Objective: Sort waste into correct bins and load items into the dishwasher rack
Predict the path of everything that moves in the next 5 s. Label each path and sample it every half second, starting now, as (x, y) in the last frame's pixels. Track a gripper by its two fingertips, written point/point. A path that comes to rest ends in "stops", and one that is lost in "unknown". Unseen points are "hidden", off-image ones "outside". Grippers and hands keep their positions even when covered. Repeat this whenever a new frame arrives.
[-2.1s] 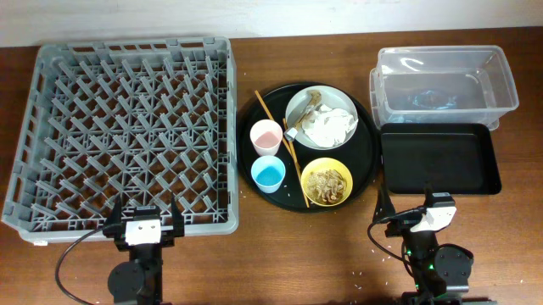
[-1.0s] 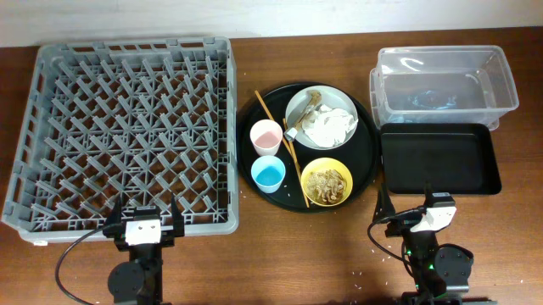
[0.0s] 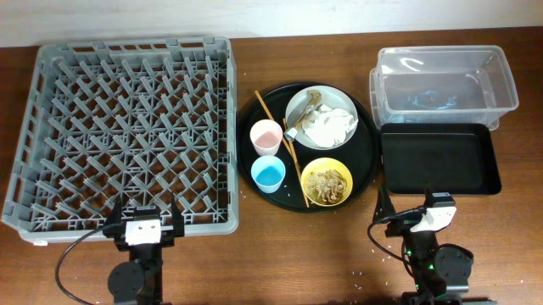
crumpled white napkin: (328, 125) (328, 125) (328, 125) (328, 125) (328, 125) (328, 125) (328, 125) (328, 125) (328, 126) (328, 127) (343, 119)
robot's right gripper: (382, 184)/(424, 182) (382, 184)/(424, 182) (382, 184)/(424, 182) (382, 184)/(424, 182) (384, 180)/(427, 176) (391, 171)/(438, 166) (394, 113)/(444, 104) (364, 83)/(404, 74) (327, 103)/(359, 90) (308, 119)/(338, 101) (315, 130)/(331, 119)

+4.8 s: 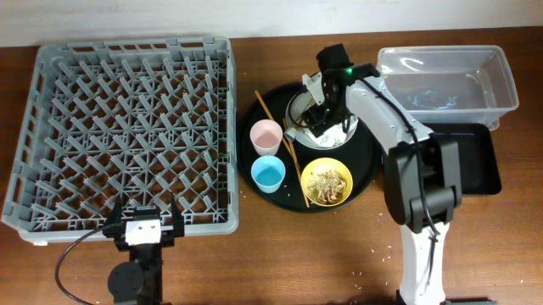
crumpled white napkin: (328, 127) (364, 107) (400, 87) (436, 67) (429, 87) (425, 95) (420, 102) stops
gold wrapper: (304, 114) (304, 114) (304, 114) (304, 114) (305, 116) (306, 118) (307, 121) (382, 85) (417, 80) (420, 86) (420, 86)
robot's right gripper: (310, 129)/(335, 114) (325, 124)/(325, 123) (351, 64)/(352, 64) (443, 52)/(443, 52) (399, 49)/(424, 62) (304, 93)/(319, 101) (308, 119)/(310, 120) (346, 87)/(346, 88) (450, 54)/(458, 71) (395, 51)/(427, 67) (301, 152)/(325, 150)

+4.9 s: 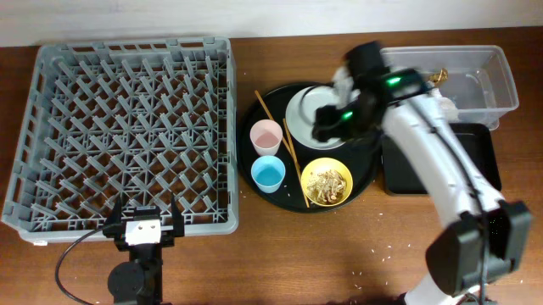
yellow bowl: (327, 181) (327, 181) (327, 181) (327, 181) (327, 181) (327, 181) (327, 181) (348, 170) (401, 143) (441, 125) (445, 131)
beige food scraps: (326, 186) (326, 186) (326, 186) (326, 186) (326, 186) (326, 186) (326, 186) (348, 175) (403, 147) (444, 132) (451, 151)
robot's right gripper: (311, 138)/(337, 138) (303, 172)/(324, 169) (307, 171)/(328, 171) (302, 171)/(324, 169) (284, 195)/(303, 182) (297, 195)/(314, 183) (305, 198)/(310, 195) (307, 188)/(307, 188) (372, 133)/(372, 133) (446, 107)/(446, 107) (447, 132)/(447, 132)

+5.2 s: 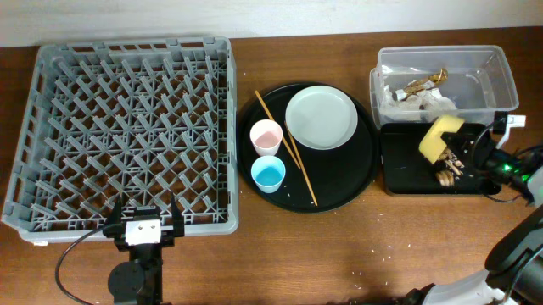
yellow bowl: (440, 139) (451, 138) (458, 139) (445, 138) (404, 138) (373, 153) (348, 164) stops
blue cup: (268, 174) (268, 174) (268, 174) (268, 174) (268, 174) (268, 174) (268, 174) (268, 174) (266, 172) (276, 149) (282, 129)
robot's left gripper: (120, 199)/(169, 194) (120, 199)/(169, 194) (120, 199)/(169, 194) (120, 199)/(169, 194) (120, 199)/(169, 194) (120, 199)/(169, 194) (120, 199)/(169, 194) (120, 199)/(169, 194) (120, 199)/(169, 194) (120, 199)/(169, 194) (119, 186)/(169, 183)
robot's right gripper: (444, 135)/(444, 135) (469, 135)/(469, 135) (468, 135)/(468, 135) (465, 135)/(465, 135) (343, 137)/(343, 137) (329, 165)/(329, 165) (314, 167)/(334, 160) (274, 161)/(284, 159) (279, 169)/(280, 169) (285, 151)/(285, 150) (301, 130)/(302, 130)

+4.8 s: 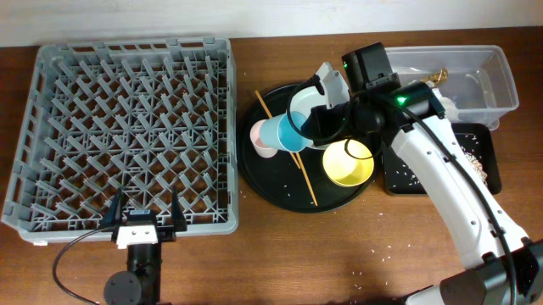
blue cup: (284, 132) (278, 125) (272, 117) (266, 109) (238, 109) (226, 118) (222, 122) (194, 107) (193, 111) (202, 144) (209, 176)
robot's left gripper: (120, 190)/(170, 187) (119, 159)/(170, 159) (190, 103)/(216, 113) (220, 112)/(218, 98) (232, 120)/(228, 102) (232, 118)/(229, 104) (231, 116)/(229, 105) (190, 96)/(190, 92) (179, 105)/(194, 91) (175, 149)/(203, 141) (194, 166)/(220, 162)
robot's right gripper: (303, 130)/(304, 130) (298, 128)/(299, 128) (294, 115)/(294, 115) (284, 106)/(284, 106) (255, 104)/(256, 104) (238, 117)/(238, 117) (234, 119)/(239, 112) (278, 91)/(294, 90) (288, 96)/(313, 98) (291, 99)/(319, 102) (292, 100)/(320, 103)

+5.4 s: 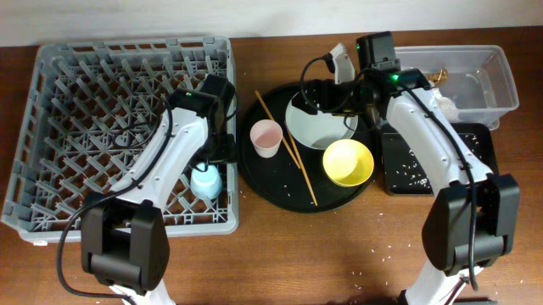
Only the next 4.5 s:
pink cup: (266, 137) (268, 138) (271, 138) (278, 86) (261, 85) (248, 85) (242, 88) (231, 97) (209, 113) (205, 131)
robot's left gripper: (183, 166)/(222, 161) (174, 124)/(214, 113) (171, 124)/(211, 112) (227, 94)/(252, 87) (246, 89)/(259, 90) (250, 82)/(255, 85) (247, 83)/(253, 85) (224, 96)/(242, 94) (176, 111)/(204, 105) (195, 135)/(219, 132)
robot's right gripper: (293, 103)/(318, 105) (274, 124)/(295, 125) (286, 136)/(286, 136) (292, 84)/(292, 84) (273, 76)/(273, 76) (252, 84)/(252, 84) (253, 79)/(255, 78) (280, 72)/(292, 80) (293, 93)/(318, 104) (296, 97)/(323, 108)

